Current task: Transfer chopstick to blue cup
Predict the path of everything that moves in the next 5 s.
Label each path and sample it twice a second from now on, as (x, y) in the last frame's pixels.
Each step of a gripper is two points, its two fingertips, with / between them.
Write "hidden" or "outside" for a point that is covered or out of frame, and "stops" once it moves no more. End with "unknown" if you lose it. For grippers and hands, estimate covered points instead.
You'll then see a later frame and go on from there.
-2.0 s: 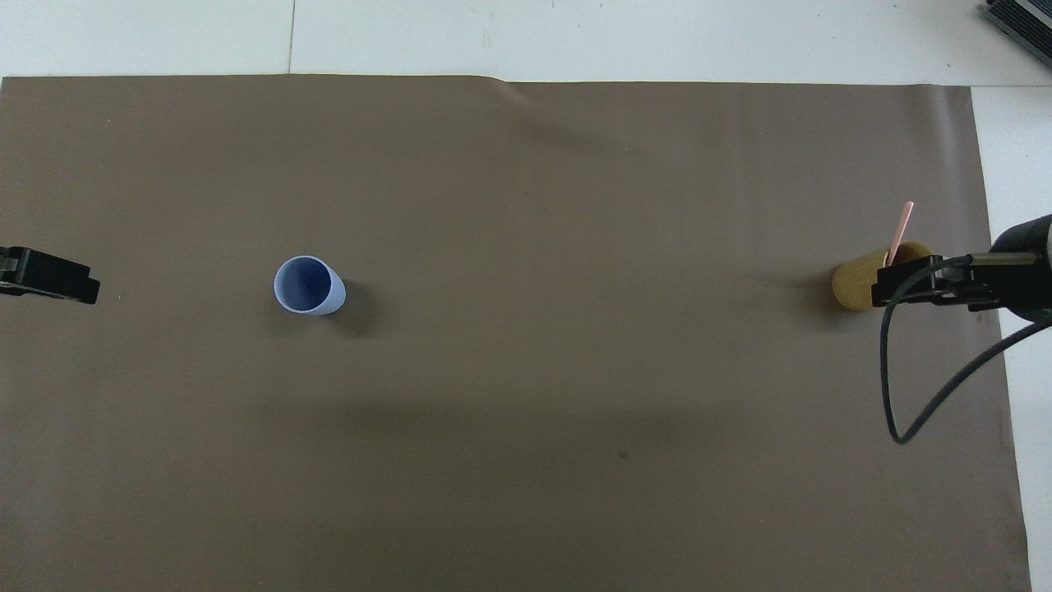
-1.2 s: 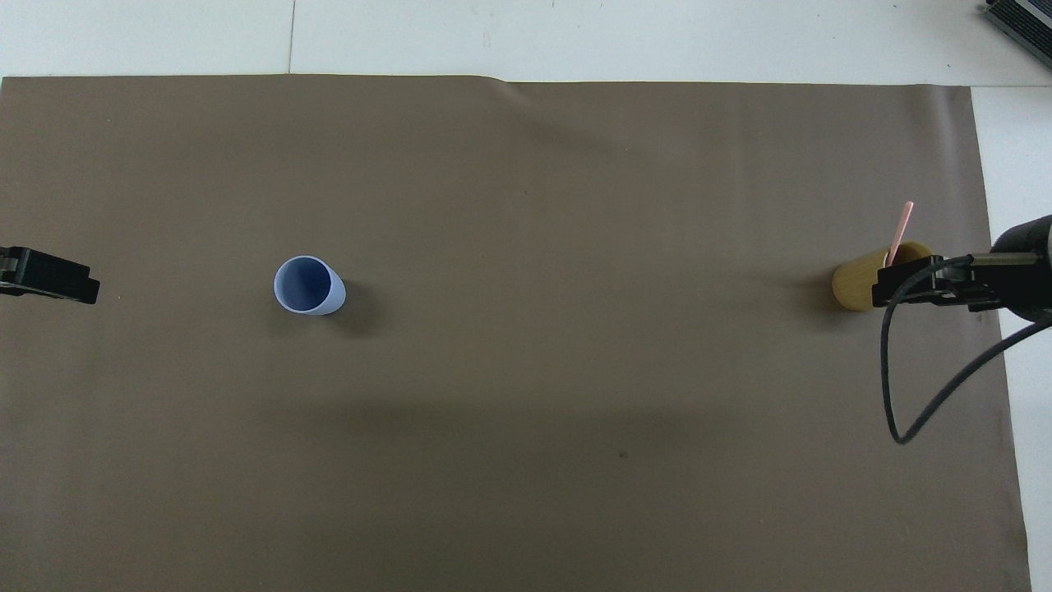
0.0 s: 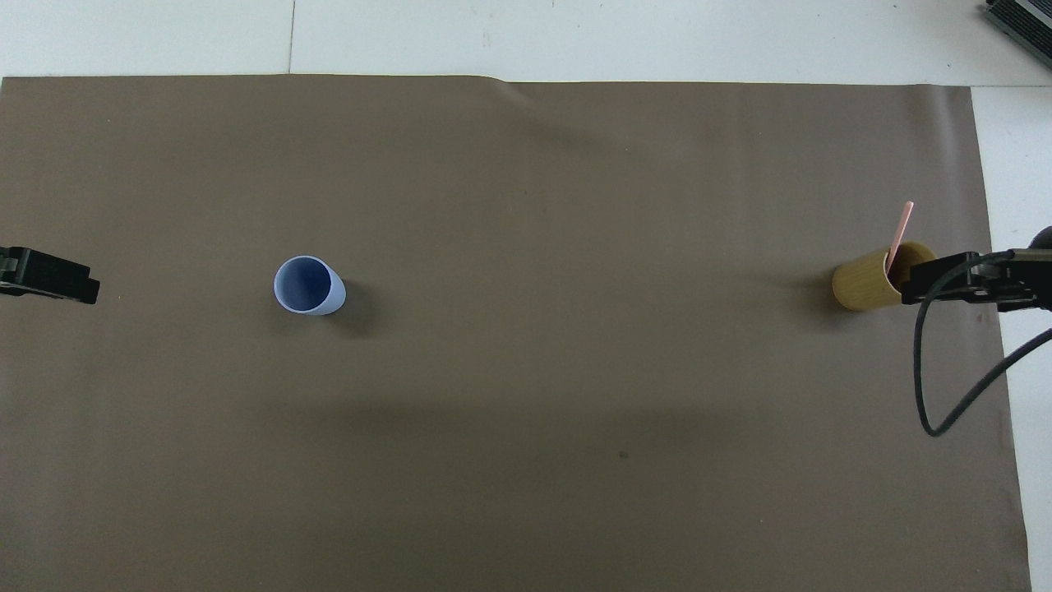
pink chopstick: (893, 248) (893, 248) (893, 248) (893, 248) (893, 248) (893, 248) (894, 250) (918, 240) (952, 237) (934, 233) (883, 243)
robot's left gripper: (85, 290)/outside (85, 290)/outside (85, 290)/outside (85, 290)/outside (85, 290)/outside (85, 290)/outside (85, 290)/outside (85, 290)/outside (85, 290)/outside (85, 290)/outside (147, 287)/(57, 274)
robot's right gripper: (999, 300)/(909, 293) (976, 251)/(889, 257) (960, 225)/(881, 235) (923, 205)/(853, 215) (950, 195)/(880, 213) (927, 198)/(895, 208) (912, 198)/(905, 200) (941, 178)/(934, 180) (995, 170)/(987, 172) (1001, 167)/(993, 169) (929, 176)/(921, 175)

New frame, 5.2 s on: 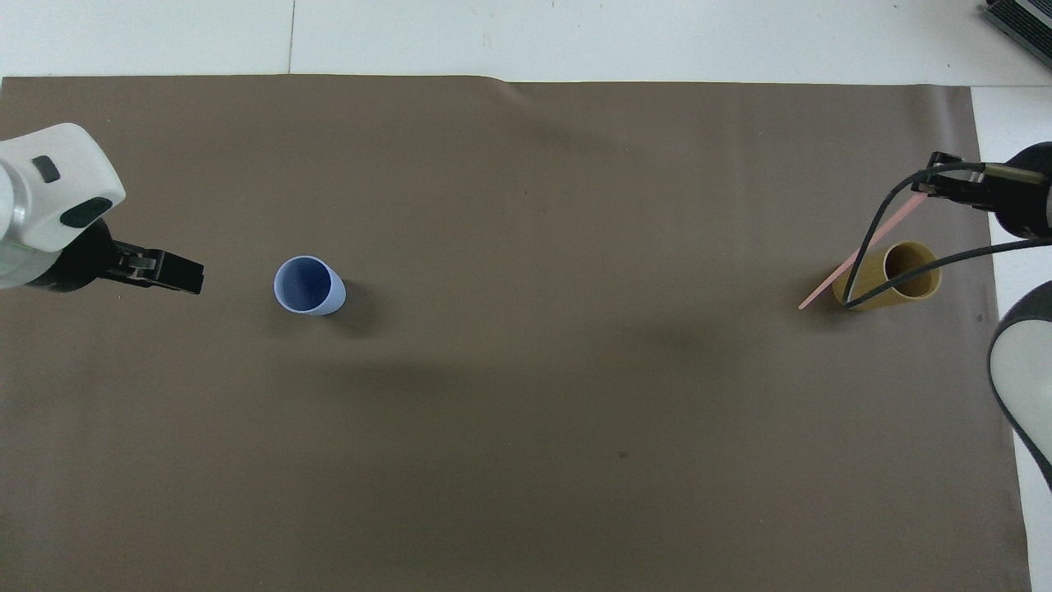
blue cup: (309, 286) (309, 286) (309, 286) (311, 286) (360, 266) (478, 299) (540, 298) (569, 296) stops
pink chopstick: (865, 248) (853, 268) (845, 263) (846, 262) (847, 254) (816, 244) (814, 236) (789, 241) (758, 246) (717, 261) (670, 273)
robot's left gripper: (192, 281)/(110, 268) (263, 268)/(193, 262) (303, 273)/(241, 271) (289, 284)/(277, 284) (325, 262)/(322, 262) (455, 293)/(452, 293) (514, 292)/(511, 291) (549, 293)/(534, 292) (560, 274)/(496, 270) (433, 236)/(361, 235) (228, 246)/(151, 238)
robot's right gripper: (928, 183)/(921, 181) (921, 202)/(914, 199) (921, 202)/(915, 198) (924, 200)/(917, 196) (918, 194)/(911, 190) (893, 190)/(887, 185) (900, 191)/(894, 185) (874, 204)/(870, 197) (847, 219)/(844, 212) (798, 238)/(794, 231) (742, 248)/(738, 241)

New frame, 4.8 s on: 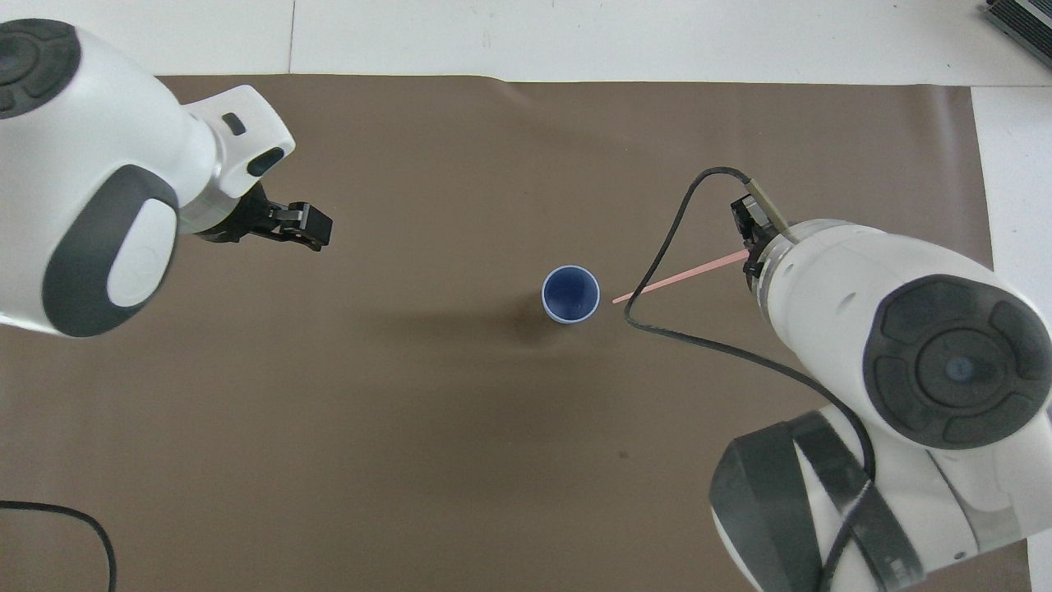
pink chopstick: (685, 275) (649, 272) (615, 267) (594, 275) (586, 293) (590, 282) (596, 277) stops
robot's left gripper: (307, 240)/(231, 232) (155, 254)/(76, 248) (111, 276)/(20, 265) (67, 302)/outside (92, 296)/outside (85, 296)/outside stops
robot's right gripper: (758, 249)/(754, 242) (722, 241)/(718, 235) (679, 238)/(675, 232) (654, 247)/(649, 242) (652, 271)/(639, 259) (683, 275)/(628, 231) (727, 269)/(662, 234) (810, 272)/(734, 253) (925, 271)/(837, 260) (1022, 261)/(927, 246) (1033, 278)/(937, 261)

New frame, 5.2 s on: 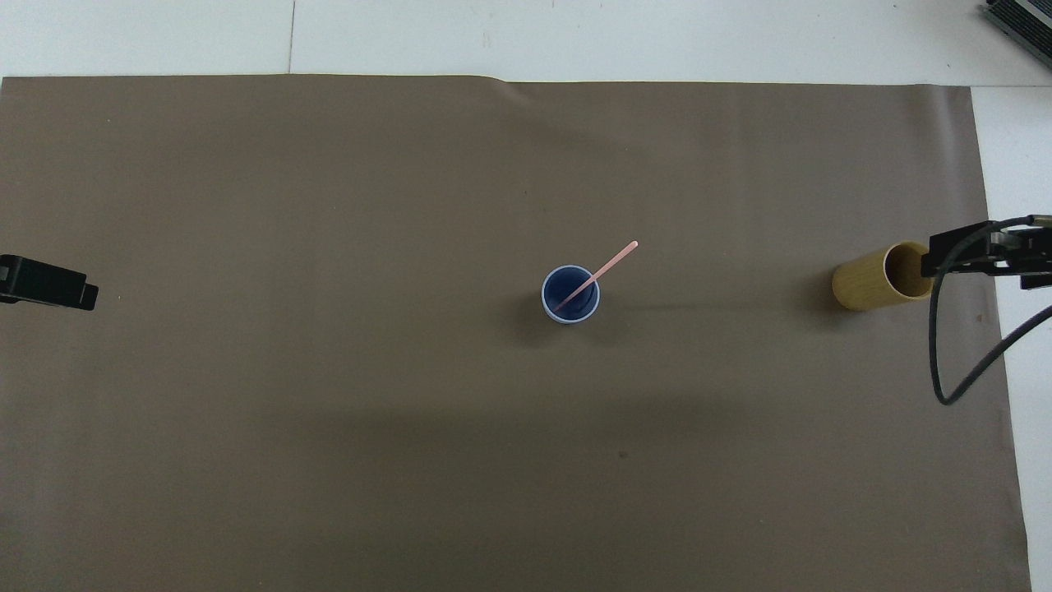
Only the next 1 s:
robot's right gripper: (1025, 277)/(931, 265) (1001, 261)/(909, 257) (981, 272)/(890, 271)

